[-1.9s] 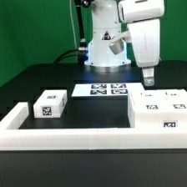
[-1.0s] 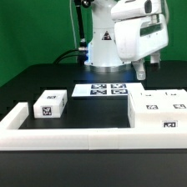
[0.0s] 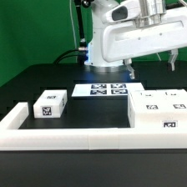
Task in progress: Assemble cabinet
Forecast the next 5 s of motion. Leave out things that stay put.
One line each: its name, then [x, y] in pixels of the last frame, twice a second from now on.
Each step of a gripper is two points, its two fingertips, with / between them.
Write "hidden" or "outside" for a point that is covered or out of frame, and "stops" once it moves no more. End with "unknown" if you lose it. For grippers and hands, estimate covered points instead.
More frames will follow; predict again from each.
white two-door cabinet body: [163, 109] [163, 109] [163, 109] [163, 109] [163, 109] [163, 109] [163, 109] [163, 109] [162, 109] [162, 109] [162, 102]
gripper: [139, 78]/[167, 72] [139, 78]/[169, 74] [146, 81]/[175, 76] [144, 90]/[172, 84] [139, 99]/[166, 95] [138, 100]/[166, 96] [139, 104]/[168, 100] [141, 106]/[167, 102] [150, 105]/[159, 104] [149, 105]/[159, 104] [150, 82]/[159, 81]

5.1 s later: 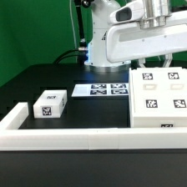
white two-door cabinet body: [162, 100] [163, 97] [164, 91] [160, 85] [163, 93] [166, 98] [163, 100] stops
gripper: [151, 78]/[161, 77] [152, 76]/[162, 74] [156, 59]/[167, 57] [153, 49]/[163, 47] [155, 53]/[166, 51] [161, 54]/[173, 51] [161, 55]/[177, 52] [151, 58]/[185, 50] [140, 52]/[176, 44] [114, 47]/[148, 41] [94, 62]/[125, 56]

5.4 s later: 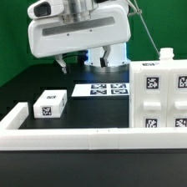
white rectangular cabinet top block: [51, 103] [51, 103] [51, 103] [51, 103] [51, 103] [51, 103] [52, 104] [53, 104] [53, 104] [67, 78] [70, 74]
gripper: [70, 72]/[100, 67] [55, 79]/[85, 75] [46, 83]/[75, 80] [28, 89]/[56, 89] [29, 91]/[57, 91] [33, 95]/[61, 92] [36, 102]/[63, 99] [40, 106]/[65, 104] [41, 106]/[64, 104] [52, 83]/[77, 81] [57, 77]/[83, 74]

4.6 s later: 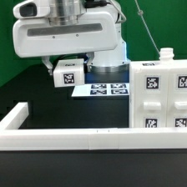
white rectangular cabinet top block: [70, 73] [71, 75] [108, 37] [131, 31] [153, 26] [164, 36] [168, 42] [170, 47] [171, 49] stops
gripper: [55, 77]/[81, 74] [57, 77]/[83, 74] [88, 40]/[119, 39] [90, 40]/[122, 38] [131, 27]/[166, 26] [150, 37]/[185, 35] [150, 43]/[184, 41] [152, 50]/[185, 48] [153, 51]/outside [150, 52]/outside [150, 51]/outside

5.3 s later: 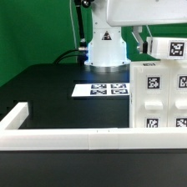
gripper: [148, 52]/[185, 50] [151, 52]/[183, 51] [151, 52]/[183, 51] [156, 52]/outside [161, 52]/[184, 53] [171, 53]/[177, 51] [170, 53]/[179, 51] [168, 37]/outside [163, 38]/outside [161, 31]/outside [165, 30]/outside

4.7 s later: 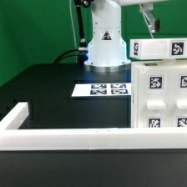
white rectangular cabinet top block: [169, 49] [169, 49] [169, 49] [169, 49] [169, 48] [169, 48] [168, 48] [167, 49] [166, 50] [165, 50] [164, 50]
gripper: [161, 31]/outside [171, 30]/outside [176, 30]/[182, 29] [185, 33]/[172, 31] [181, 39]/[167, 35] [175, 47]/[162, 42] [170, 46]/[167, 43] [158, 46]/[179, 43] [155, 45]/[184, 44] [153, 48]/[185, 45] [156, 46]/[185, 46]

